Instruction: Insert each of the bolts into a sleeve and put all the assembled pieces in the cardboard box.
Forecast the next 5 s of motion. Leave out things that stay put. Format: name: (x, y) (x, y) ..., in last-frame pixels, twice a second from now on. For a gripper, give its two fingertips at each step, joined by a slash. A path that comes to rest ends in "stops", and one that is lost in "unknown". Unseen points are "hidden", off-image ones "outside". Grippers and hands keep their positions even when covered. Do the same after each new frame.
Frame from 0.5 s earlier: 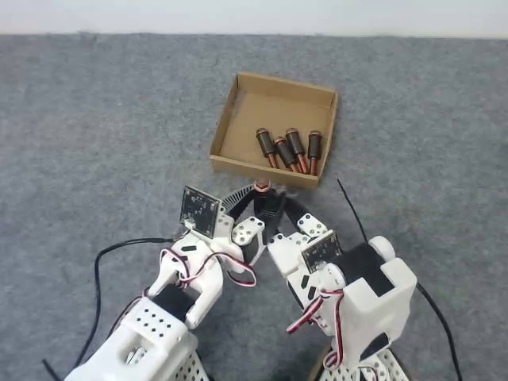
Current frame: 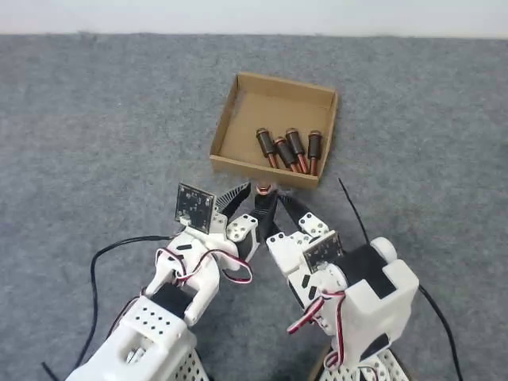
copper bolt in black sleeve: (267, 198) (267, 198) (268, 198) (269, 198) (269, 198) (270, 197) (267, 173) (250, 122) (242, 118) (248, 129) (257, 141)
left gripper: (251, 183)/(277, 190) (249, 172)/(277, 179) (248, 162)/(277, 169) (187, 165)/(216, 163) (141, 174)/(169, 167) (122, 198)/(145, 191) (133, 221)/(143, 217) (138, 224)/(146, 222) (145, 232)/(153, 229) stops
right gripper: (258, 198)/(277, 194) (258, 198)/(278, 195) (259, 198)/(279, 195) (259, 197)/(279, 195) (259, 196)/(279, 194) (260, 195)/(279, 193) (257, 171)/(276, 169) (240, 124)/(258, 120) (235, 120)/(252, 115) (241, 131)/(259, 126) (249, 143)/(269, 139)

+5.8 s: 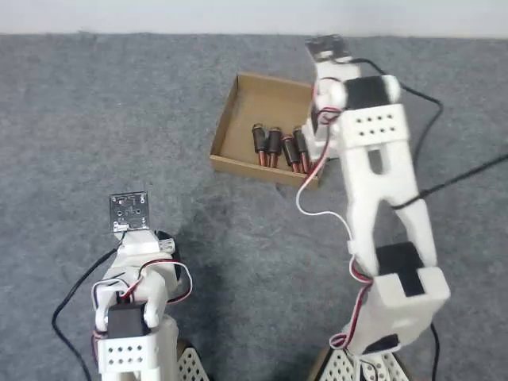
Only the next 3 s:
right gripper: (315, 138)/(333, 137) (358, 157)/(373, 157) (367, 213)/(380, 211) (358, 231)/(368, 229) (364, 243)/(373, 242) (369, 255)/(378, 254) (373, 264)/(382, 264)

